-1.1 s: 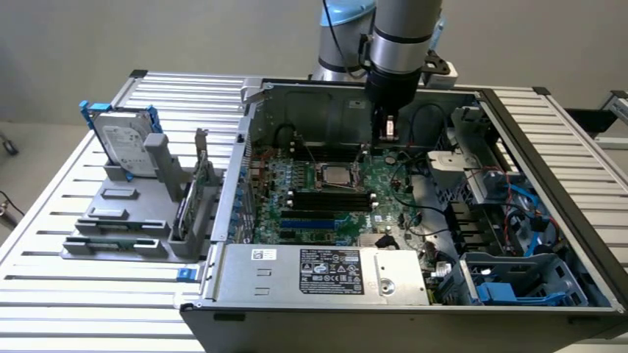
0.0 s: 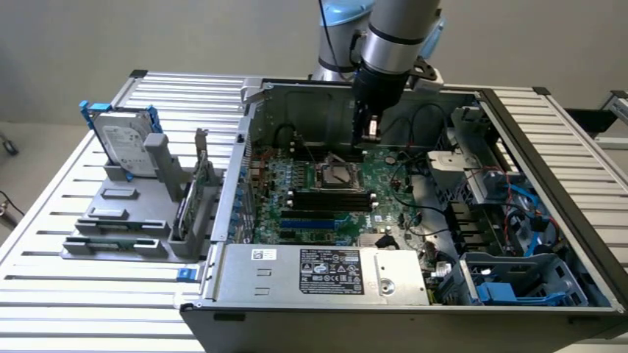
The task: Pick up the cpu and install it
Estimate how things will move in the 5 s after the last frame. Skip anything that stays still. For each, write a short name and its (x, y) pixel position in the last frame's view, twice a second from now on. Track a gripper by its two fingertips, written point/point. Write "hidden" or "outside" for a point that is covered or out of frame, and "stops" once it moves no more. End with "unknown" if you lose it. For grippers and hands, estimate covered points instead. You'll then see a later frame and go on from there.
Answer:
gripper: (355, 153)/(355, 153) (347, 154)/(347, 154) (340, 155)/(340, 155) (334, 157)/(334, 157) (329, 161)/(329, 160) (325, 165)/(325, 165) (322, 168)/(322, 168) (320, 170)/(320, 170) stops

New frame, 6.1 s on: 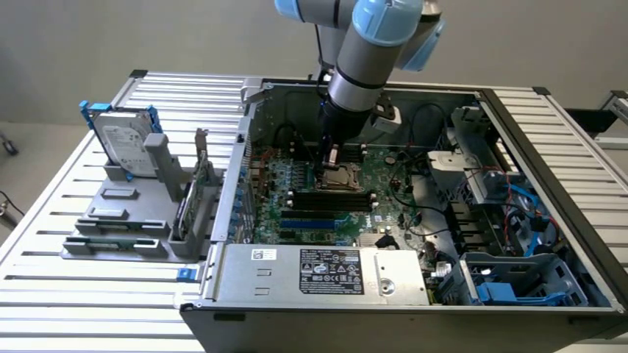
gripper: (319, 173)/(319, 173) (319, 173)/(319, 172) (319, 171)/(319, 170) (319, 170)/(319, 170) (319, 170)/(319, 170) (318, 168)/(318, 168) (314, 166)/(314, 166) (310, 162)/(310, 162) (306, 160)/(306, 160) (300, 157)/(301, 157) (296, 154)/(296, 154)

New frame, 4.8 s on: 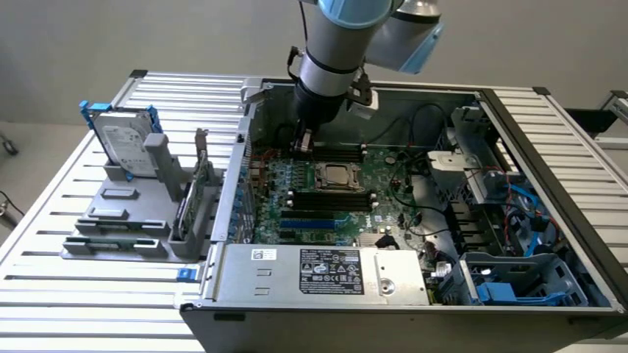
gripper: (298, 155)/(298, 155) (293, 153)/(294, 153) (290, 152)/(290, 151) (290, 151)/(290, 151) (292, 150)/(292, 150) (294, 149)/(294, 149) (294, 146)/(294, 145) (295, 142)/(295, 142) (297, 142)/(297, 141) (298, 142)/(299, 141) (303, 142)/(303, 142)

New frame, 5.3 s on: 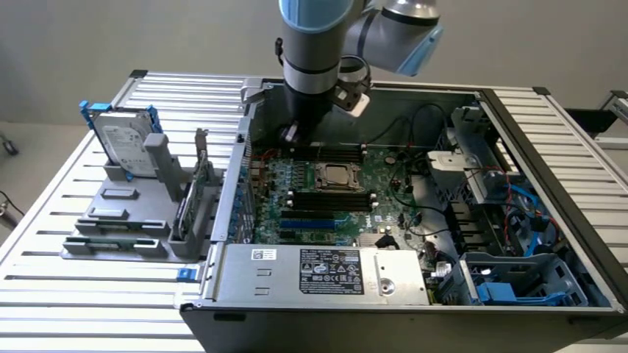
thin metal socket lever: (318, 147) (320, 148) (323, 148) (325, 149) (327, 149) (328, 150) (329, 151) (330, 152) (331, 154) (333, 156) (335, 159)
gripper: (306, 143)/(306, 142) (313, 142)/(313, 142) (317, 144)/(317, 144) (319, 147)/(319, 147) (319, 150)/(320, 149) (320, 152)/(320, 151) (320, 153)/(320, 152) (321, 154)/(322, 154) (323, 155)/(323, 155) (325, 156)/(325, 156) (328, 157)/(328, 157)

